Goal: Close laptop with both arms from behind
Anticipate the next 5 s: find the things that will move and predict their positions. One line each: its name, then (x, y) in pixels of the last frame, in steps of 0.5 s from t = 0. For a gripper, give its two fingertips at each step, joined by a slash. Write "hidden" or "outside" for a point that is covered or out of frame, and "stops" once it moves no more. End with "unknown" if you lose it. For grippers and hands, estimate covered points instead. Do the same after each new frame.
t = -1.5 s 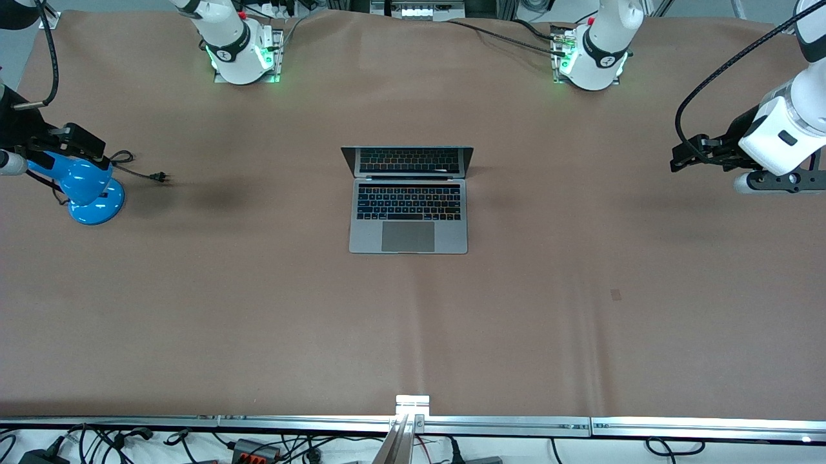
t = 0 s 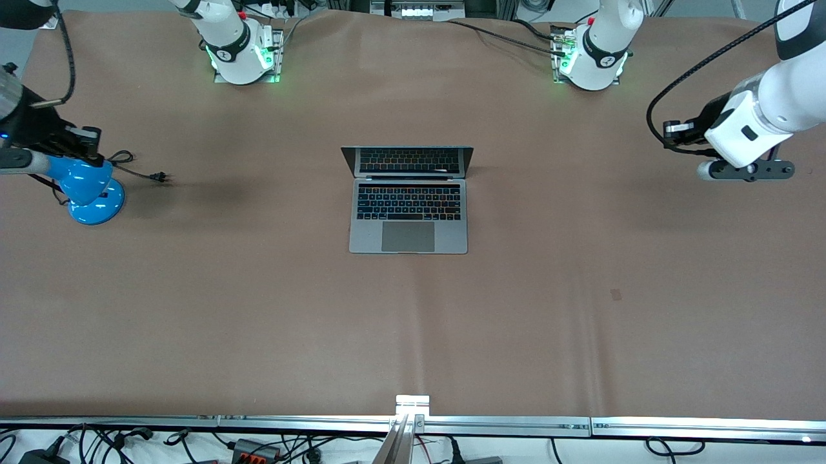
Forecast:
robot's left gripper: (666, 144)/(666, 144) (591, 129)/(591, 130) (488, 116)/(488, 116) (460, 128)/(461, 128) (457, 137)/(457, 137) (455, 166)/(455, 166) (456, 197)/(456, 197) (454, 212)/(455, 212) (450, 215)/(450, 215) (470, 213)/(470, 213) (559, 193)/(561, 192)
robot's right gripper: (100, 163)/(101, 163) (210, 160)/(210, 160) (301, 128)/(302, 127) (354, 115)/(354, 115) (358, 143)/(358, 142) (363, 170)/(363, 170) (360, 206)/(360, 206) (364, 229)/(364, 229) (362, 236)/(363, 236) (346, 250)/(346, 250) (255, 239)/(256, 239)

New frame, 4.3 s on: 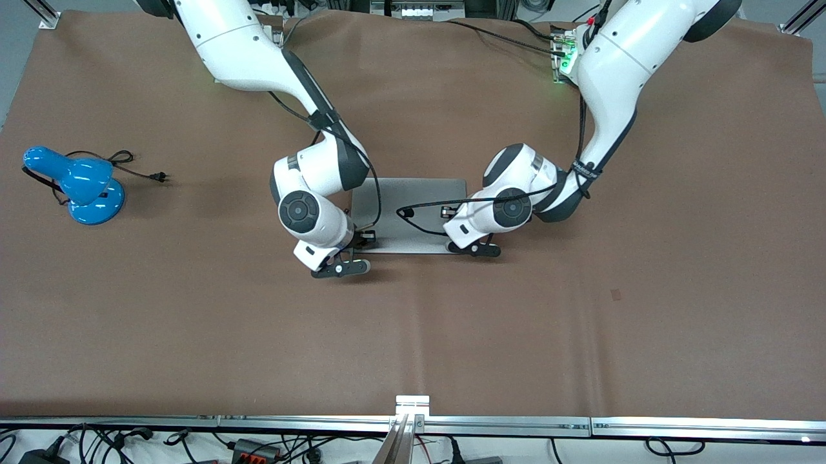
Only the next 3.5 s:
robot's left gripper: (456, 216)/(456, 216) (523, 201)/(524, 201) (644, 172)/(660, 171) (676, 173)/(723, 172) (681, 177)/(729, 175) stops
robot's right gripper: (357, 246)/(358, 246) (288, 246)/(289, 246) (201, 229)/(212, 228) (118, 231)/(163, 235) (51, 228)/(101, 230) (51, 211)/(101, 213) (63, 171)/(112, 173) (66, 169)/(115, 171)

